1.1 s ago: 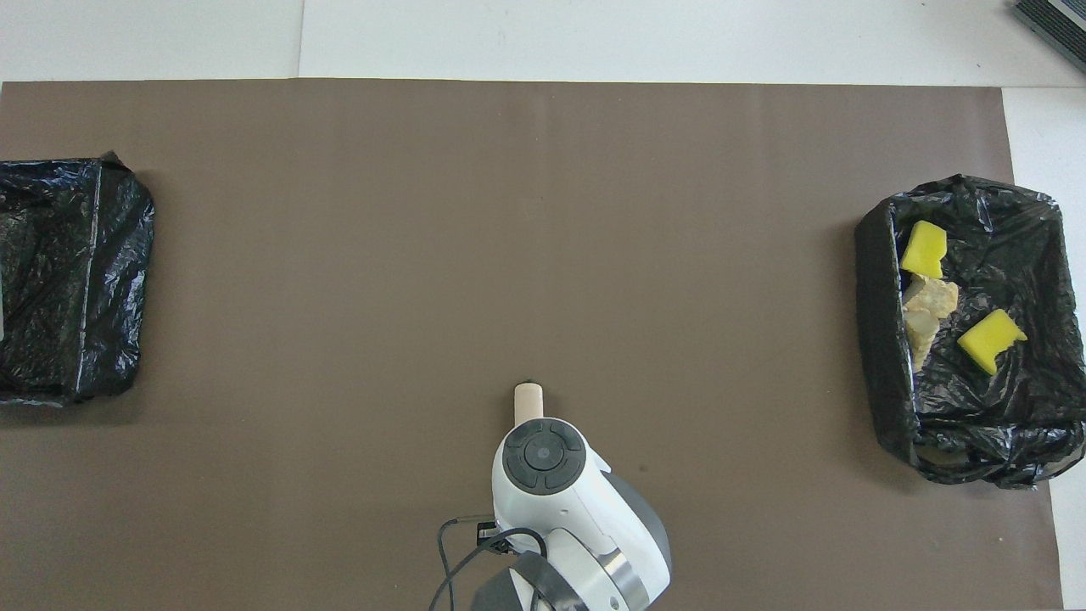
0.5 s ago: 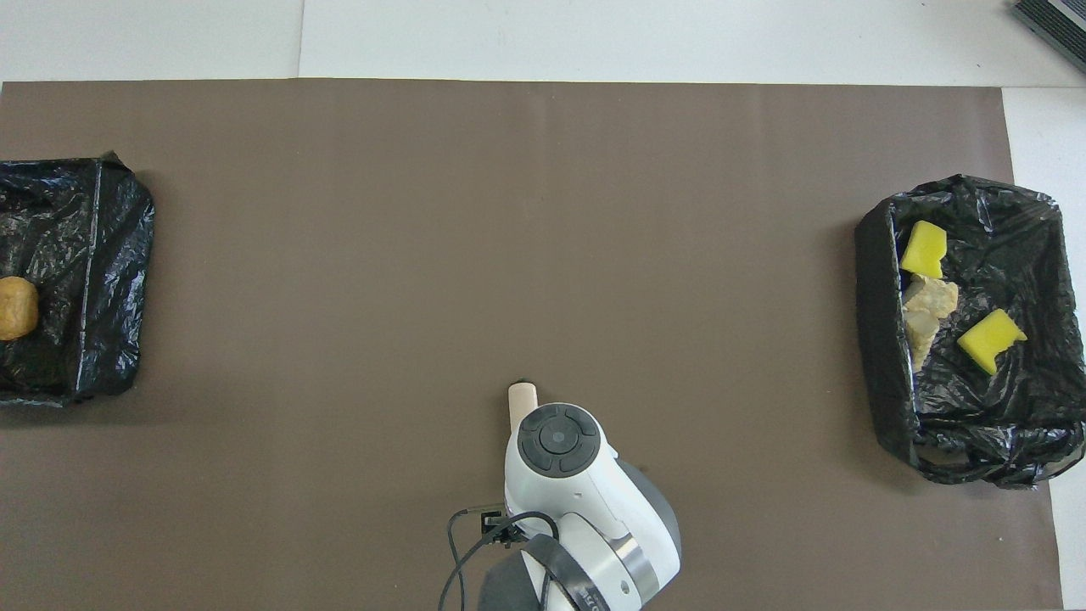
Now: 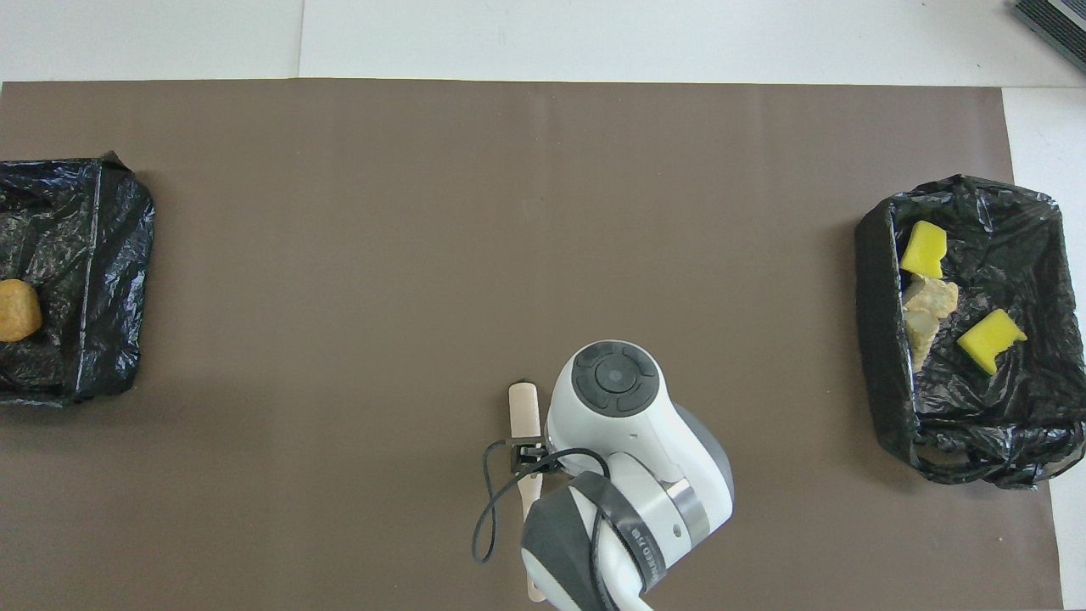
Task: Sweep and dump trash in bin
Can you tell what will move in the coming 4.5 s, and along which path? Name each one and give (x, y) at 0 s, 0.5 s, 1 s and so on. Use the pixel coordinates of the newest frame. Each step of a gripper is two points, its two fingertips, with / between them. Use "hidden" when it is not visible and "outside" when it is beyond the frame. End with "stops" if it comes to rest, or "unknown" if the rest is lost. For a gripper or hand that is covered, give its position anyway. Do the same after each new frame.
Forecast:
pale pink dustpan: hidden hidden (168, 274) (378, 277) (479, 272) (518, 264) stops
robot's left gripper: outside outside (68, 313)/(56, 290) (336, 341)/(316, 329) (476, 337)/(454, 334) (537, 321)/(516, 322) (530, 314)/(476, 311) (393, 327)/(320, 320) (252, 339)/(168, 330) (131, 322)/(25, 310)
robot's right gripper: (601, 470)/(536, 471) (717, 342)/(650, 340) (792, 273)/(717, 273) (993, 259)/(898, 262) outside/(1000, 319) outside/(1002, 311) outside/(1007, 312) outside/(1002, 313) outside/(1002, 317) outside/(997, 321)

